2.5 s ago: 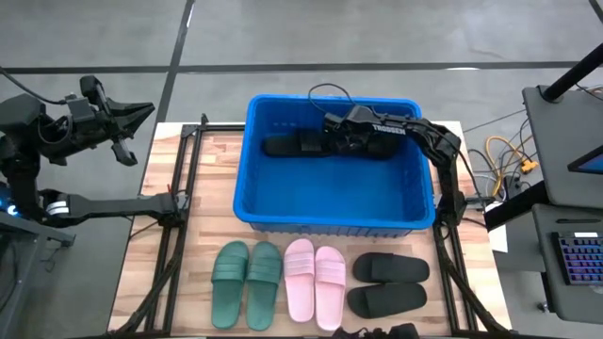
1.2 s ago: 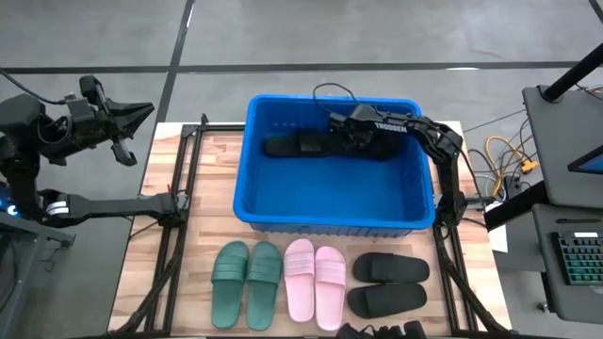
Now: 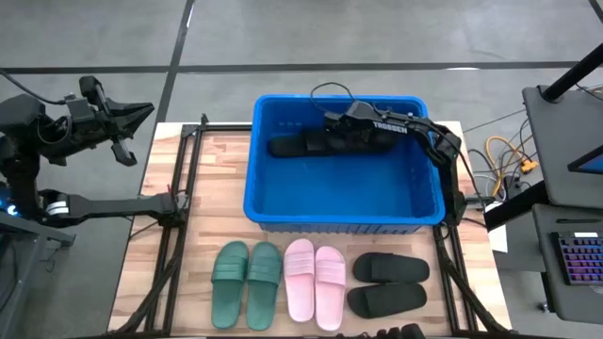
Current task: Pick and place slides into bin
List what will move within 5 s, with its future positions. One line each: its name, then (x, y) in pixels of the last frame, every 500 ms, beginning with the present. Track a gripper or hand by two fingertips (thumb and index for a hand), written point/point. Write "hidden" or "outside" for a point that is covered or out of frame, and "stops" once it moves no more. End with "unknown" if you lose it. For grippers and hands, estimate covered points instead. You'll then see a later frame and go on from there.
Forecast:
black slide: (359, 141) (341, 135) (331, 132) (328, 131) (325, 131) (322, 131) (321, 130) (321, 129) stops
robot's left gripper: (164, 104)/(164, 105) (164, 104)/(164, 105) (210, 123)/(211, 126) (271, 119)/(270, 129) (288, 124)/(285, 133) (295, 120)/(293, 129) (293, 119)/(291, 127) (293, 118)/(291, 126) (298, 112)/(295, 126) (304, 117)/(301, 127) (301, 117)/(300, 120)
robot's right gripper: (376, 129)/(376, 129) (359, 120)/(359, 120) (348, 122)/(348, 122) (342, 119)/(342, 118) (344, 117)/(344, 116) (344, 117)/(344, 116) (346, 114)/(346, 113) stops

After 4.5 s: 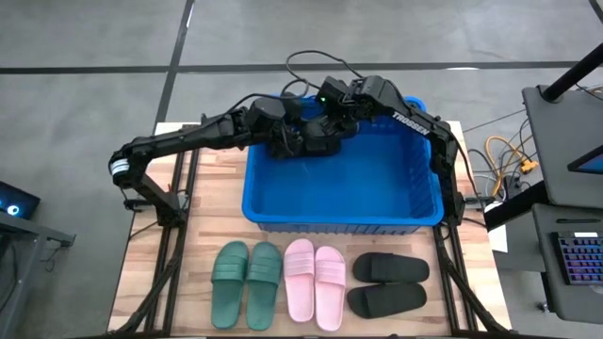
black slide: (321, 128) (320, 125) (312, 113) (309, 109) (297, 104) (298, 107) (298, 106) (298, 103) (296, 102) (296, 109) (300, 129)
robot's left gripper: (304, 117)/(301, 127) (301, 117)/(300, 120) (292, 106)/(291, 110) (268, 107)/(269, 112) (240, 104)/(241, 109) (241, 106)/(242, 112) (246, 105)/(247, 111) (248, 106)/(248, 111) (248, 96)/(250, 114) (225, 89)/(231, 109) (194, 83)/(200, 99)
robot's right gripper: (344, 114)/(345, 114) (344, 112)/(345, 111) (341, 90)/(346, 86) (334, 84)/(336, 77) (343, 86)/(344, 77) (345, 99)/(345, 89) (337, 102)/(336, 93) (334, 90)/(334, 89) (332, 87)/(332, 87) (333, 85)/(333, 85) (323, 114)/(323, 114)

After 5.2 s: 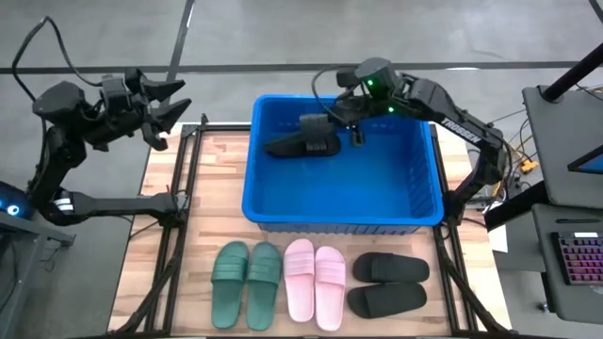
human hand: outside outside (370, 336)/(373, 325) (367, 333)/(358, 318) (373, 330)/(361, 313) (381, 332)/(369, 309) (386, 337)/(379, 316) outside outside outside outside
robot's left gripper: (193, 83)/(199, 98) (203, 82)/(208, 97) (216, 81)/(223, 94) (213, 74)/(221, 87) (217, 75)/(225, 88) (219, 75)/(227, 88) (219, 76)/(227, 89) (221, 79)/(229, 92) (233, 86)/(240, 99) (232, 141)/(228, 153) (212, 193)/(209, 198)
robot's right gripper: (327, 114)/(327, 114) (328, 120)/(328, 120) (322, 119)/(322, 119) (317, 122)/(317, 122) (323, 128)/(322, 126) (332, 127)/(330, 119) (333, 120)/(334, 113) (345, 102)/(347, 95) (373, 105)/(376, 98) (375, 114)/(377, 108) (370, 113)/(372, 108)

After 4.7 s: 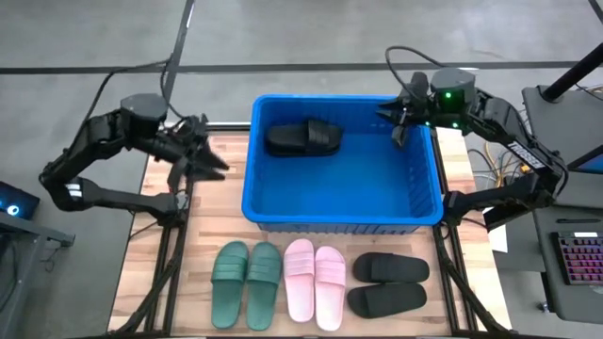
green slide: (229, 284) (229, 284) (229, 284) (229, 284) (229, 284) (229, 284) (228, 282) (228, 282) (220, 287) (237, 270) (254, 241)
robot's left gripper: (222, 163)/(217, 172) (212, 214)/(211, 220) (215, 241)/(216, 248) (201, 260)/(203, 269) (221, 272)/(222, 282) (224, 276)/(225, 285) (226, 273)/(227, 282) (226, 272)/(228, 280) (220, 277)/(220, 277) (230, 272)/(230, 272) (247, 215)/(247, 215)
robot's right gripper: (375, 111)/(377, 107) (366, 114)/(368, 109) (357, 117)/(358, 113) (354, 119)/(355, 115) (355, 116)/(357, 112) (357, 113)/(359, 109) stops

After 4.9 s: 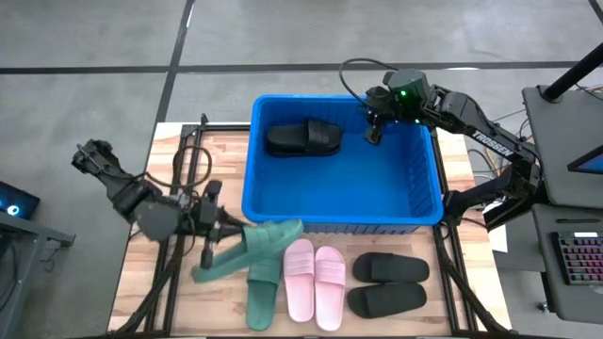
green slide: (249, 250) (276, 208) (303, 172) (319, 161) (315, 160) (313, 161) (304, 170) stops
robot's left gripper: (243, 227)/(243, 227) (267, 182)/(267, 182) (298, 149)/(298, 149) (325, 145)/(325, 145) (324, 146)/(324, 146) (321, 151)/(321, 151) (314, 158)/(314, 158) (308, 159)/(308, 159) (307, 162)/(307, 162) (307, 162)/(304, 165) (305, 146)/(303, 153)
robot's right gripper: (357, 111)/(358, 106) (357, 111)/(359, 107) (372, 92)/(375, 88) (393, 67)/(397, 63) (389, 73)/(393, 70) stops

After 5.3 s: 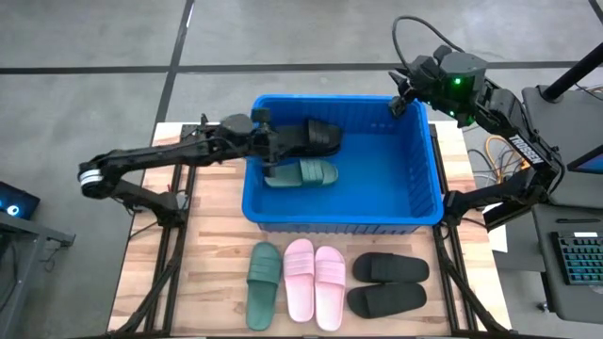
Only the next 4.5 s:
robot's left gripper: (290, 131)/(291, 141) (271, 146)/(270, 154) (277, 219)/(275, 228) (270, 277)/(270, 284) (262, 297)/(263, 302) (259, 300)/(260, 307) (252, 280)/(254, 289) (267, 274)/(268, 280) (265, 279)/(267, 292) (262, 274)/(263, 286)
robot's right gripper: (390, 73)/(393, 69) (388, 75)/(391, 71) (388, 79)/(392, 75) (388, 80)/(391, 76) (389, 83)/(392, 79) (383, 93)/(386, 89) stops

